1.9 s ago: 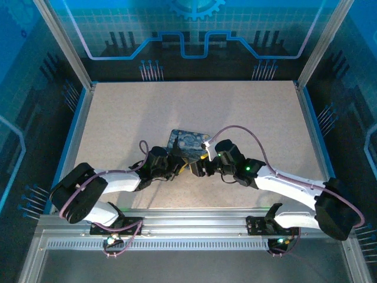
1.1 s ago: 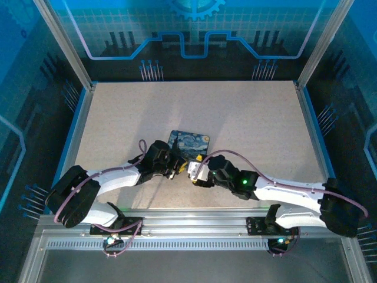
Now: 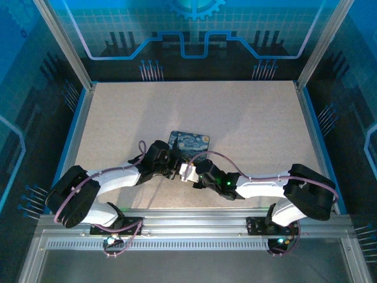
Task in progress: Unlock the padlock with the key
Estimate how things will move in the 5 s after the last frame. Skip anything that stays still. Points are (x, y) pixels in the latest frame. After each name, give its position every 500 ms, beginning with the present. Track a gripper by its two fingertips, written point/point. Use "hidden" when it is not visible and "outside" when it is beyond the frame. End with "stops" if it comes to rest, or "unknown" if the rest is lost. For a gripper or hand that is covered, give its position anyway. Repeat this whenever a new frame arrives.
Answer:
robot's left gripper: (185, 165)/(186, 164) (185, 165)/(186, 164) (185, 165)/(185, 164) (185, 165)/(185, 164) (184, 165)/(185, 164) (184, 165)/(184, 164) (183, 166)/(184, 163) (182, 171)/(186, 161) (173, 165)/(180, 153) (157, 156)/(166, 145) (162, 145)/(173, 136)

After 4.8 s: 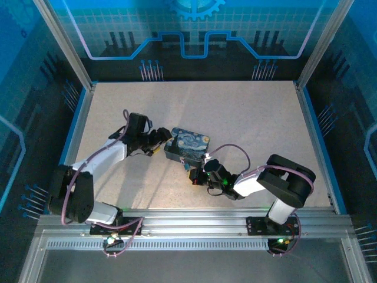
small silver key: (188, 172) (188, 172) (186, 173) (183, 173) stops
robot's left gripper: (160, 147)/(170, 138) (163, 146)/(173, 140) (164, 147)/(173, 141) (163, 149)/(171, 143) (161, 154)/(169, 149) (161, 161)/(169, 155) stops
robot's right gripper: (190, 173)/(190, 173) (189, 173)/(189, 173) (189, 173)/(190, 173) (190, 173)/(193, 173) (190, 167)/(196, 166) (189, 160)/(196, 159) (189, 164)/(197, 162) (187, 167)/(193, 166) (185, 166)/(190, 165) stops

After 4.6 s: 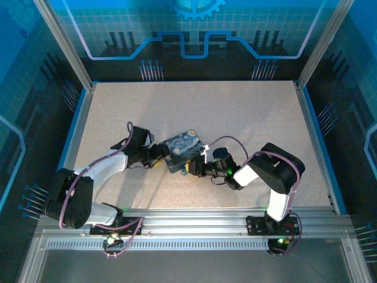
blue painted tin box: (183, 152) (183, 152) (183, 152) (183, 152) (183, 151) (183, 151) (182, 150) (183, 148) (184, 145) stops
small blue padlock: (186, 170) (186, 170) (186, 170) (187, 169) (187, 168) (188, 167) (191, 164) (197, 168) (204, 173) (208, 180) (210, 187)
small silver key: (181, 174) (181, 173) (181, 174) (182, 173) (183, 173) (184, 172) (187, 168) (193, 172) (201, 179) (206, 185) (208, 193)
robot's left gripper: (161, 161)/(169, 155) (161, 161)/(169, 155) (161, 161)/(169, 155) (161, 161)/(169, 155) (161, 161)/(169, 155) (161, 161)/(169, 155) (161, 162)/(169, 155) (161, 160)/(169, 154) (163, 153)/(172, 147) (161, 143)/(171, 137) (150, 139)/(163, 132)
robot's right gripper: (186, 166)/(189, 166) (188, 166)/(189, 166) (189, 167)/(190, 167) (190, 166)/(190, 166) (191, 166)/(192, 166) (192, 164)/(192, 165) (195, 161)/(195, 161) (198, 161)/(199, 161) (205, 166)/(206, 165) (213, 179)/(214, 179) (215, 185)/(215, 185)

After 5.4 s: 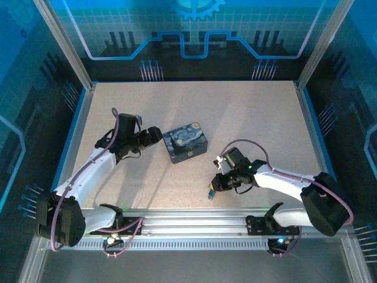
robot's left gripper: (146, 143)/(159, 135) (146, 143)/(159, 136) (145, 143)/(158, 136) (139, 142)/(154, 134) (131, 143)/(148, 134) (123, 143)/(142, 135) (120, 139)/(140, 133) (122, 139)/(143, 135) (124, 136)/(145, 134) (123, 135)/(144, 134) (123, 131)/(143, 131)
robot's right gripper: (213, 187)/(214, 187) (210, 187)/(212, 187) (211, 186)/(213, 185) (214, 175)/(219, 174) (230, 158)/(241, 158) (242, 147)/(261, 150) (247, 140)/(268, 142) (246, 136)/(266, 136) (245, 132)/(265, 130) stops

